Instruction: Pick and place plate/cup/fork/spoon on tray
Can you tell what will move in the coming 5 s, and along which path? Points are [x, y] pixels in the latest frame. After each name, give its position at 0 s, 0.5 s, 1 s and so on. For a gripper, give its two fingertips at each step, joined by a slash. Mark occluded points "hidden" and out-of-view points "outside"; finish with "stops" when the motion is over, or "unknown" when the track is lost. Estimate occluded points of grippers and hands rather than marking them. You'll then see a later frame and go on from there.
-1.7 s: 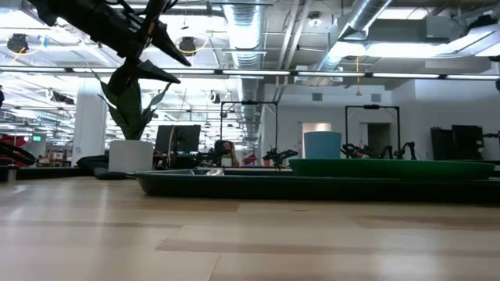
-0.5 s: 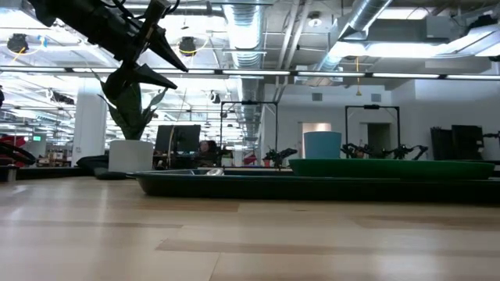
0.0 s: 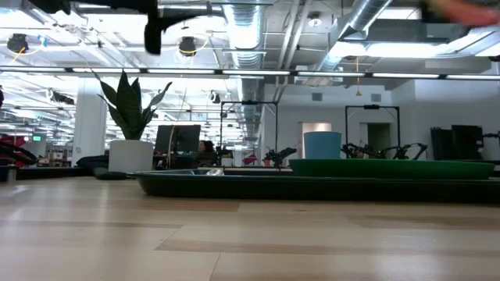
metal fork with orange handle: [466, 12] [403, 8] [341, 4] [287, 3] [270, 10] [268, 10] [277, 3] [253, 105] [245, 130] [239, 142] [232, 158]
robot's left gripper: [206, 13]/outside outside outside outside outside outside [261, 4]/[261, 4] [255, 86]/[255, 86] [258, 113]/[258, 113] [239, 143]/[239, 143] [235, 156]/[235, 156]
robot's right gripper: outside outside outside outside outside outside outside outside/[361, 8] outside outside outside/[373, 2]

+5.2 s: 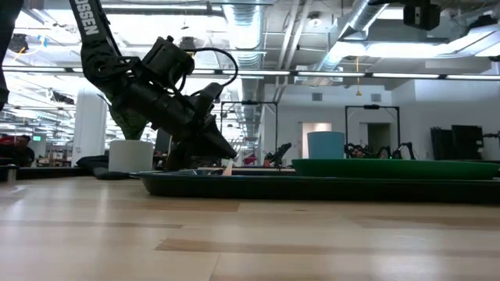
metal fork with orange handle: [230, 165] [228, 163] [235, 163] [236, 166] [236, 168] [237, 170] stops
robot's left gripper: [234, 158]/[234, 158] [228, 167]/[234, 159] [235, 164]/[244, 154] [233, 166]/[244, 154] [228, 172]/[244, 154] [232, 165]/[248, 141] [203, 153]/[213, 144] [215, 145]/[215, 145] [165, 106]/[165, 106] [137, 85]/[137, 85] [132, 82]/[132, 82]
robot's right gripper: outside/[373, 2] outside/[373, 2] outside/[373, 2] outside/[373, 2] outside/[373, 3] outside/[373, 3] outside/[373, 12] [361, 16]/[365, 35] [281, 54]/[284, 62] [224, 127]/[224, 127] [226, 157]/[226, 157]

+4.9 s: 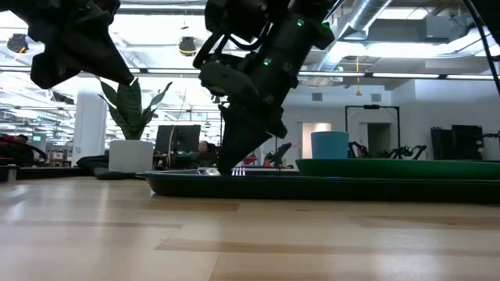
robot's left gripper: [131, 82]/[131, 82] [132, 82]/[132, 82] [152, 85]/[152, 85] [213, 144]/[213, 144] [230, 162]/[230, 162] [219, 177]/[219, 177] [219, 184]/[219, 184] [214, 187]/[214, 187] [211, 189]/[211, 189] [201, 179]/[201, 179] [218, 106]/[218, 106]
robot's right gripper: [226, 157]/[226, 157] [225, 156]/[225, 156] [249, 89]/[249, 89] outside outside outside outside outside outside outside outside

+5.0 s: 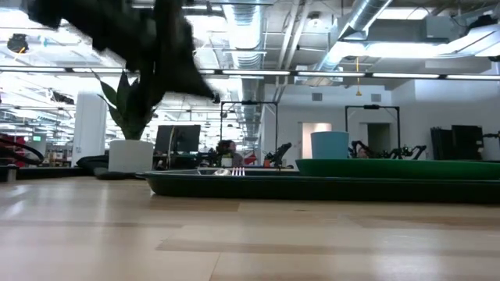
robot's left gripper: [218, 106]/[218, 106] outside outside outside outside [116, 25]/[116, 25] [116, 47]/[116, 47] stops
robot's right gripper: outside outside outside outside [419, 5]/[414, 11] [407, 40]/[403, 45] [403, 58]/[400, 62] stops

